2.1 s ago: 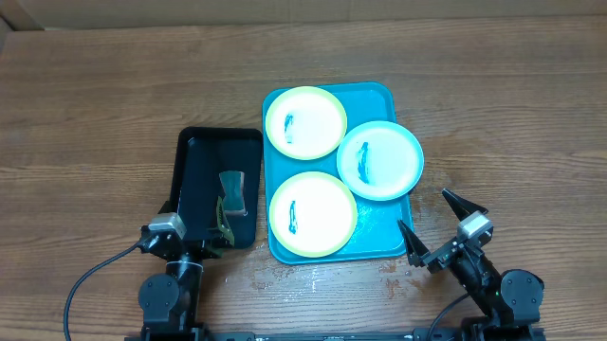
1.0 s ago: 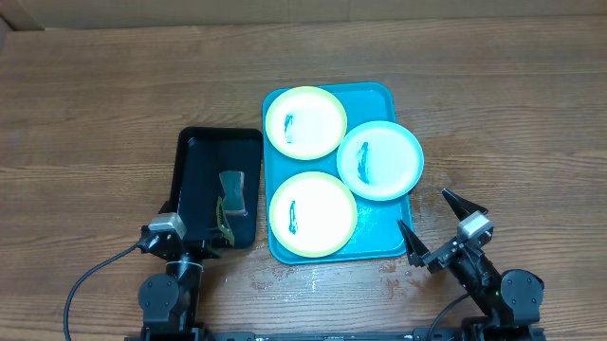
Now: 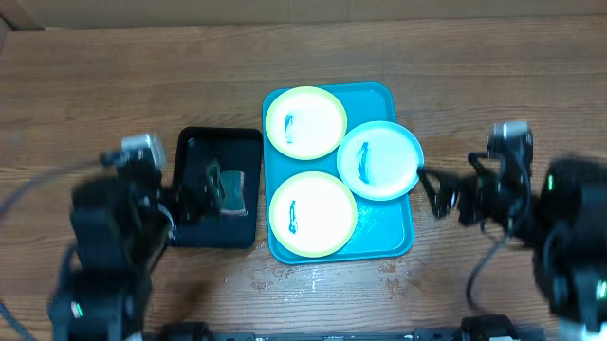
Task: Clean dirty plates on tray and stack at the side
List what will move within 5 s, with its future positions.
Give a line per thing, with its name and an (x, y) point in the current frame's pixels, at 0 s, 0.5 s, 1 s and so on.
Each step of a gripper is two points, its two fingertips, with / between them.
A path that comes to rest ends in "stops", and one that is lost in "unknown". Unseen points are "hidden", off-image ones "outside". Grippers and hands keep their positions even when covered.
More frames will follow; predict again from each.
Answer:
green sponge: (232, 192) (232, 192) (232, 192) (233, 193) (232, 192) (231, 192) (232, 195) (234, 201) (226, 187) (264, 177) (309, 215)
robot's left gripper: (162, 172)/(215, 163) (179, 177)/(229, 163) (175, 188)/(222, 175) (220, 194)/(246, 188) (235, 203)/(235, 203) (231, 182)/(231, 182) (225, 197)/(242, 193) (234, 196)/(236, 196) (228, 174)/(229, 173) (288, 168)/(288, 168) (308, 210)/(309, 210)
robot's right gripper: (421, 171)/(467, 155) (374, 169)/(407, 166) (346, 209)/(372, 206) (350, 215)/(368, 213) (350, 215)/(368, 213) (350, 215)/(368, 213) (350, 215)/(368, 213) (350, 214)/(368, 213) (357, 209)/(364, 208) stops

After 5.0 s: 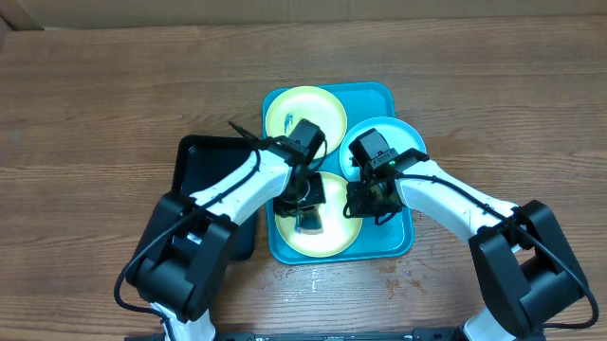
yellow plate: (319, 214) (321, 213) (321, 212) (318, 209) (316, 209) (319, 212) (319, 212) (309, 190) (261, 182) (212, 175) (199, 173)
green sponge: (309, 215) (317, 209) (310, 217) (295, 220) (269, 192) (233, 168) (227, 187) (224, 183) hidden hidden hidden
robot's left gripper: (308, 210)/(309, 210) (308, 198)/(308, 198) (322, 223)/(322, 223) (282, 213)/(283, 213) (270, 186)/(270, 186) (215, 164)/(216, 164) (221, 186)/(239, 181) (107, 146)/(153, 112) (74, 159)/(118, 117) stops
robot's right gripper: (362, 209)/(362, 209) (362, 209)/(363, 209) (364, 210)/(365, 210) (361, 210)/(362, 210) (360, 211)/(361, 211) (362, 211)/(362, 211) (362, 210)/(362, 210) (353, 180)/(354, 180) (270, 156)/(270, 156) (256, 168)/(256, 168) (254, 172)/(254, 172)

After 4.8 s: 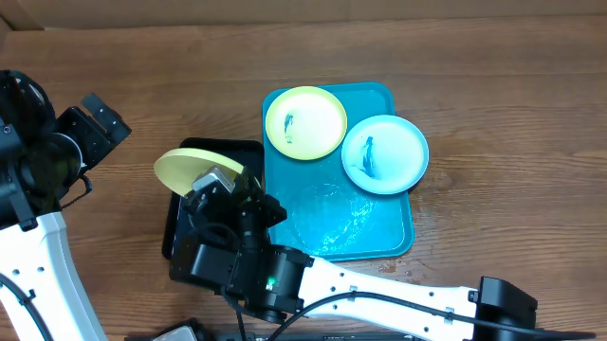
yellow plate: (198, 173) (200, 172) (260, 138) (354, 112) (430, 146) (453, 147) (450, 139) stops
light blue plate: (385, 154) (385, 154) (385, 154) (385, 154) (384, 154) (384, 153) (384, 152) (382, 157) (379, 166) (353, 193) (344, 201)
robot's left gripper: (74, 159)/(118, 117) (74, 159)/(118, 117) (74, 159)/(118, 117) (74, 159)/(118, 117) (74, 159)/(118, 117) (74, 159)/(118, 117) (74, 159)/(118, 117) (74, 159)/(118, 117) (74, 159)/(118, 117) (103, 162)/(143, 121) (174, 164)/(219, 150)
robot's right gripper: (253, 172)/(254, 172) (254, 171)/(254, 171) (302, 138)/(302, 138) (485, 112)/(485, 113) (497, 188)/(497, 188) (459, 166)/(475, 177) (424, 145)/(438, 148) (415, 155)/(429, 157) (426, 171)/(426, 171) (389, 197)/(389, 197) (386, 201)/(395, 201)

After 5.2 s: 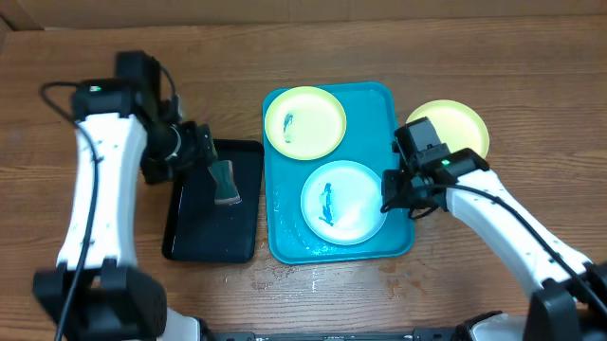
green sponge: (224, 183) (225, 185) (226, 187) (228, 187) (230, 189) (235, 180) (261, 169) (313, 181) (332, 193) (332, 193) (350, 221)
robot's left gripper: (180, 176)/(216, 162) (218, 185)/(235, 181) (217, 191)/(234, 186) (228, 189)/(228, 189) (223, 196)/(238, 193) (233, 195)/(233, 195) (258, 167)/(258, 167) (332, 186)/(332, 186) (332, 205)/(332, 205) (326, 199)/(327, 199) (351, 230)/(351, 230)
robot's right gripper: (389, 196)/(398, 196) (391, 199)/(400, 199) (391, 201)/(401, 201) (391, 201)/(401, 201) (392, 202)/(402, 202) (392, 185)/(400, 186) (377, 194)/(391, 194) (380, 201)/(381, 201) stops

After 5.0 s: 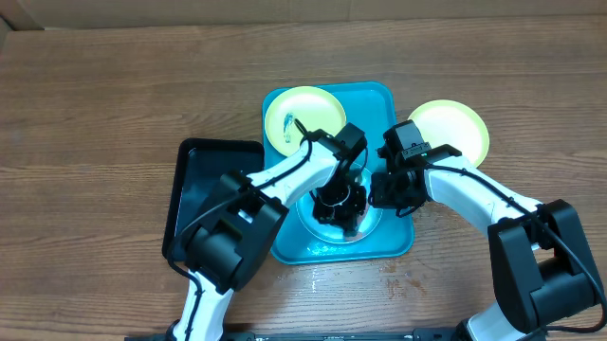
light blue plate: (340, 201) (340, 201) (340, 201) (340, 201) (340, 201) (340, 201) (339, 201) (339, 202) (339, 202) (323, 189) (297, 168)
green sponge: (350, 221) (306, 201) (340, 192) (318, 196) (311, 200) (327, 204) (320, 204) (287, 167) (238, 161) (216, 177) (221, 185)
robot's left gripper: (351, 230)/(351, 230) (303, 205)/(303, 205) (350, 198)/(350, 198) (327, 218)/(327, 218) (305, 196)/(305, 196) (348, 190)/(348, 189) (316, 222)/(316, 222) (297, 169)/(297, 169) (207, 149)/(208, 149) (204, 190)/(231, 183) (163, 139)/(202, 117)
robot's right gripper: (380, 203)/(381, 203) (380, 203)/(381, 203) (381, 203)/(381, 203) (381, 203)/(381, 203) (381, 203)/(381, 203) (381, 203)/(381, 203) (381, 204)/(381, 204) (380, 204)/(380, 204) (380, 204)/(380, 204) (380, 204)/(381, 204) (375, 173)/(376, 173)

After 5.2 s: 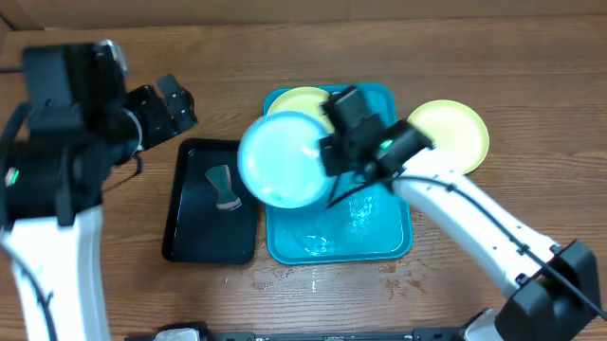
light blue plate: (286, 159) (219, 185) (209, 186) (203, 187) (202, 187) (219, 174) (318, 138) (460, 108) (447, 136) stops
robot's left gripper: (139, 125)/(190, 98) (116, 138)/(173, 111) (122, 132)/(178, 104) (124, 130)/(179, 102) (124, 130)/(179, 102) (124, 130)/(179, 102) (124, 131)/(179, 103) (124, 131)/(179, 103) (124, 131)/(179, 103) (124, 131)/(179, 103) (126, 142)/(182, 114)
robot's right gripper: (336, 150)/(336, 150) (270, 169)/(270, 169) (256, 176)/(257, 176) (256, 176)/(256, 176) (255, 175)/(255, 175) (266, 178)/(267, 178) (371, 114)/(371, 114) (490, 148)/(490, 148) (432, 102)/(447, 111) (335, 99)/(366, 92) (356, 128)/(356, 128)

